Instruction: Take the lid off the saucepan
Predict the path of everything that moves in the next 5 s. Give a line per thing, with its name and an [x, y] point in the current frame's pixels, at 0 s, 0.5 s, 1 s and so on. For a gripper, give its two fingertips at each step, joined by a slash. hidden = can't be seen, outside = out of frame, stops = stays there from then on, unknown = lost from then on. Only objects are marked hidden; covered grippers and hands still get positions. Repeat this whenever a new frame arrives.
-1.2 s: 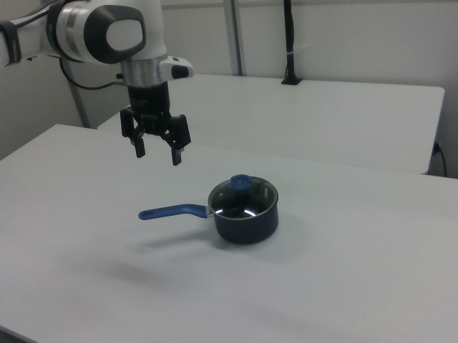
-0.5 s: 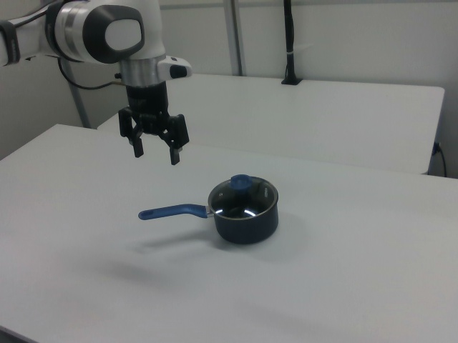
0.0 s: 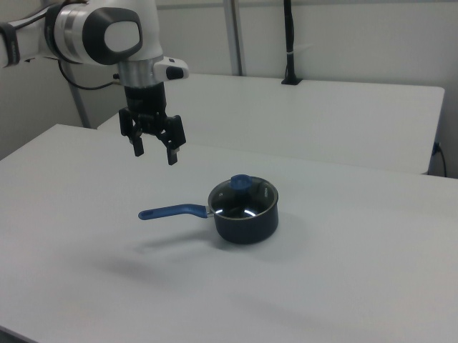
glass lid with blue knob: [243, 197] [243, 197] [243, 197] [243, 197] [243, 197] [243, 197] [243, 197] [243, 197] [243, 197] [241, 189] [238, 180]
gripper: [173, 163]/[142, 156] [178, 158]/[148, 151] [180, 157]/[150, 150] [177, 157]/[149, 150] [181, 162]/[154, 154] [221, 166]/[190, 160] [250, 180]/[216, 178] [259, 185]/[227, 183] [261, 184]/[231, 182] [254, 185]/[235, 183] [254, 183]/[235, 181]

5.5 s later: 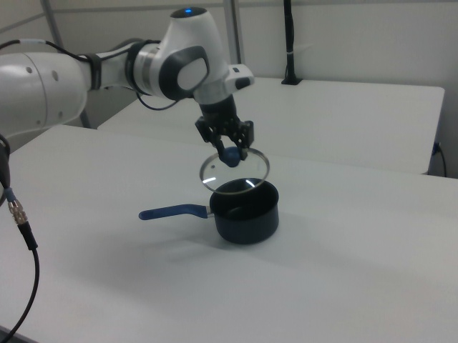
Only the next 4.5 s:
glass lid with blue knob: [235, 170] [202, 176] [170, 182] [139, 188] [140, 197] [141, 204] stops
gripper: [244, 158]/[225, 156] [186, 143]/[168, 140] [148, 148]/[132, 145] [147, 178]/[131, 176] [149, 190]/[133, 188] [148, 193]/[133, 192] [150, 194]/[132, 192] [154, 184]/[131, 181] [157, 158]/[131, 153] [167, 149]/[137, 143]

